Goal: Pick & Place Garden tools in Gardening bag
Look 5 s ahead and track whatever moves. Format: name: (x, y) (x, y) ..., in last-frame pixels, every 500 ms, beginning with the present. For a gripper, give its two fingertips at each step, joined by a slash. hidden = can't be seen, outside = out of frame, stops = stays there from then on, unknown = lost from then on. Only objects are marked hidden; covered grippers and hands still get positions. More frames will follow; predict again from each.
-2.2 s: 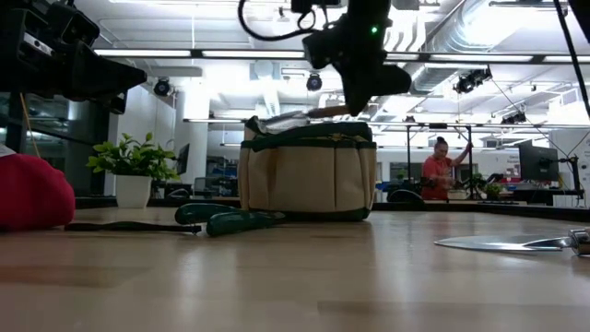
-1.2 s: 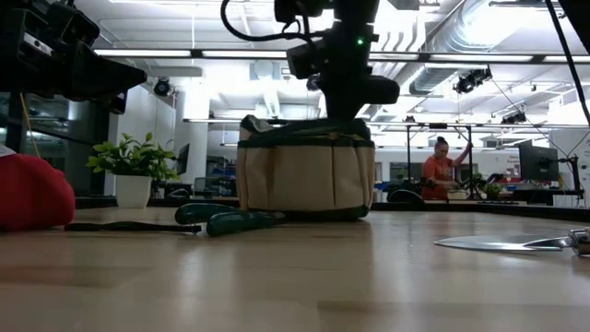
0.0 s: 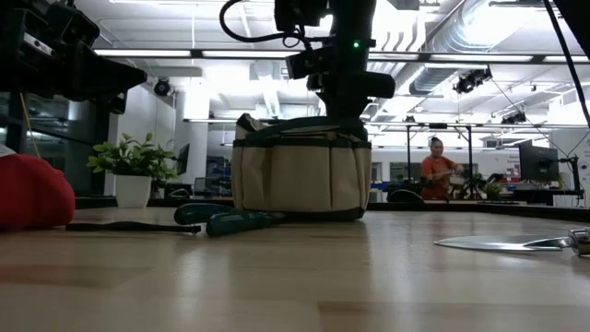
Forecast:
robot's right gripper: (338, 143)/(335, 141) (336, 143)/(333, 141) (337, 146)/(335, 145) (329, 147)/(327, 147) (330, 148)/(327, 148) (329, 141)/(326, 141) (343, 108)/(339, 108) (439, 105)/(433, 109) (543, 98)/(537, 105) outside outside

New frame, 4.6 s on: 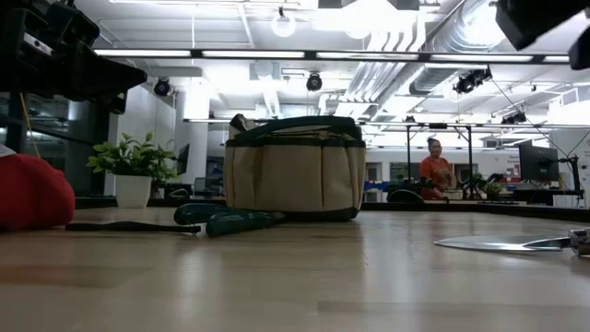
narrow trowel with wooden handle: (568, 243) (568, 243) (568, 243) (568, 243) (549, 231) (518, 211) (487, 192) (426, 154) (372, 122) (343, 104) (326, 96)
robot's right gripper: outside outside outside outside outside/(587, 251) (574, 254)/(564, 251) (493, 209)/(487, 209) (402, 150)/(399, 149) (368, 132)/(367, 130) (338, 109)/(338, 107) (324, 93)/(323, 91)

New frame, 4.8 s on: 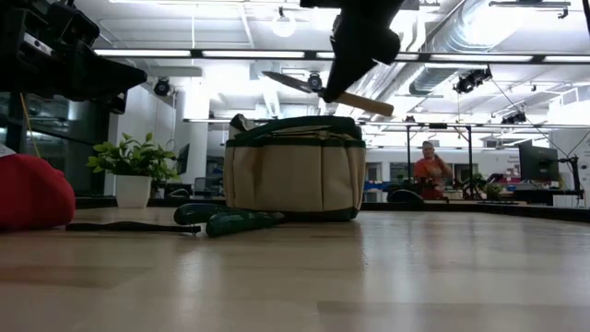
narrow trowel with wooden handle: (329, 94) (322, 99) (315, 104) (308, 110) (303, 122) (300, 129) hidden hidden hidden hidden hidden
robot's right gripper: (328, 101)/(328, 99) (327, 99)/(326, 96) (325, 112)/(323, 109) (308, 115)/(307, 112) (303, 129)/(302, 126) (303, 134)/(302, 131) (301, 142)/(300, 139) (301, 157)/(300, 154) (300, 163)/(300, 162) (301, 164)/(300, 162) (298, 144)/(298, 142)

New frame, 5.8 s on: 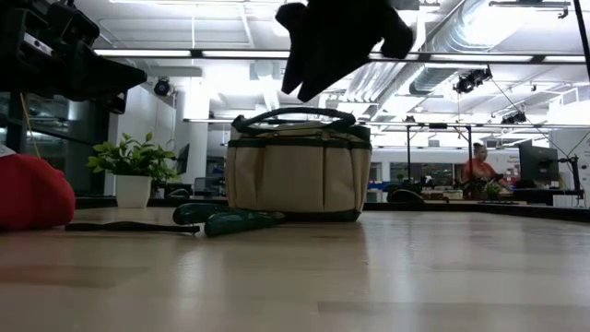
robot's right gripper: (299, 99)/(286, 92) (263, 114)/(243, 104) (218, 162)/(201, 145) (286, 153)/(281, 156) (391, 128)/(393, 134) (435, 116)/(432, 128) (441, 99)/(436, 109) (457, 96)/(446, 107) (479, 82)/(463, 97) stops

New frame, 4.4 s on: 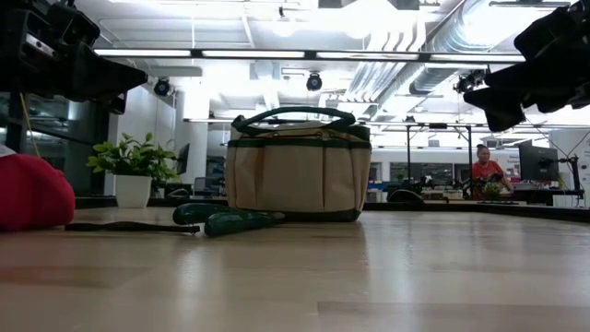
robot's left gripper: (143, 79)/(143, 79) (143, 79)/(143, 79) (143, 79)/(143, 79) (143, 79)/(143, 79) (149, 76)/(149, 76) (146, 72)/(146, 72) (169, 93)/(168, 89) (169, 124)/(170, 113) (163, 147)/(170, 136) (174, 146)/(183, 135) (156, 175)/(179, 152)

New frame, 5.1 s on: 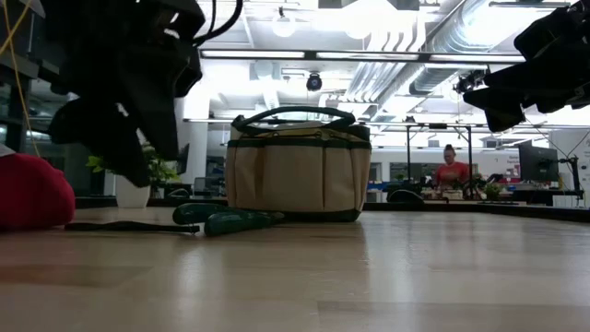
green-handled pruning shears: (232, 219) (232, 219) (232, 219) (233, 219) (234, 219) (236, 219) (233, 219) (227, 220) (224, 209) (226, 152) (228, 95)
robot's left gripper: (149, 182)/(173, 159) (148, 195)/(178, 175) (156, 192)/(184, 178) (148, 205)/(177, 195) (183, 203)/(212, 195) (197, 220)/(226, 216) (190, 226)/(209, 225) (189, 227)/(197, 228) (185, 229)/(189, 229) (196, 188)/(197, 188) (206, 113)/(207, 112)

